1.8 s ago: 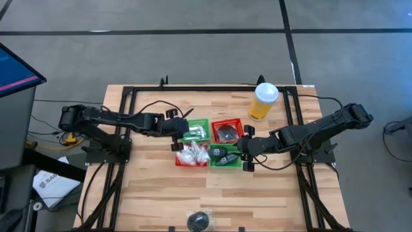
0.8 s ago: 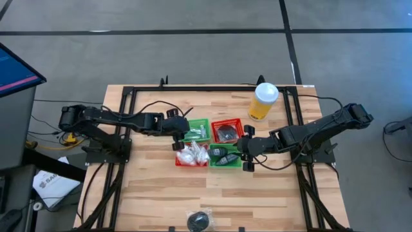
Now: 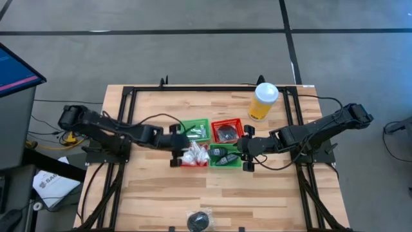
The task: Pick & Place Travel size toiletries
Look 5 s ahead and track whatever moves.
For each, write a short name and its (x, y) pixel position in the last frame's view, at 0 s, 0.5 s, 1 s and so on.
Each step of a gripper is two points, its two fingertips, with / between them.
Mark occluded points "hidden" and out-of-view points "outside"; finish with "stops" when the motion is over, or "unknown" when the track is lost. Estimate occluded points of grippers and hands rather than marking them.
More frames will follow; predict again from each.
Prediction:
black round item in clear wrapper: (200, 220) (200, 220) (200, 220) (200, 220) (200, 220) (200, 221) (200, 222) (200, 219) (202, 209) (205, 185) (209, 160)
robot's left gripper: (188, 143)/(188, 148) (187, 176)/(186, 182) (190, 197)/(188, 203) (193, 201)/(191, 207) (197, 208)/(196, 213) (198, 212)/(196, 217) (199, 214)/(198, 218) (198, 216)/(198, 216) (199, 204)/(199, 204) (202, 183)/(202, 183) (201, 152)/(201, 152)

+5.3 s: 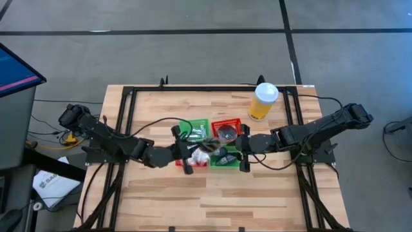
black round item in clear wrapper: (210, 146) (214, 143) (217, 140) (220, 137) (220, 132) (219, 128) (223, 123) (227, 121) (229, 121) (228, 128) (227, 132)
robot's left gripper: (202, 143)/(202, 143) (205, 136)/(205, 136) (205, 136)/(205, 136) (205, 136)/(205, 136) (204, 134)/(204, 135) (200, 129)/(203, 136) stops
robot's right gripper: (226, 153)/(227, 146) (219, 146)/(220, 139) (217, 143)/(217, 137) (217, 141)/(217, 139) (217, 139)/(217, 139) (219, 132)/(219, 131) (228, 123)/(228, 122) (231, 122)/(231, 121) (233, 121)/(233, 121) (233, 124)/(234, 124) (230, 125)/(230, 122)

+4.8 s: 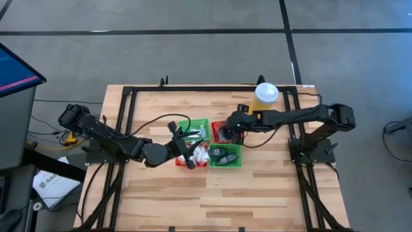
robot's left gripper: (200, 131)/(203, 138) (200, 131)/(203, 138) (200, 131)/(203, 138) (195, 130)/(199, 137) (172, 126)/(174, 132) (163, 126)/(165, 132) (160, 128)/(161, 134) (163, 128)/(164, 133) (162, 124)/(164, 129) stops
robot's right gripper: (231, 125)/(231, 124) (228, 127)/(229, 120) (225, 134)/(227, 121) (226, 141)/(228, 128) (236, 144)/(238, 130) (245, 136)/(248, 123) (255, 136)/(256, 123) (260, 138)/(261, 125) (259, 140)/(260, 128) stops

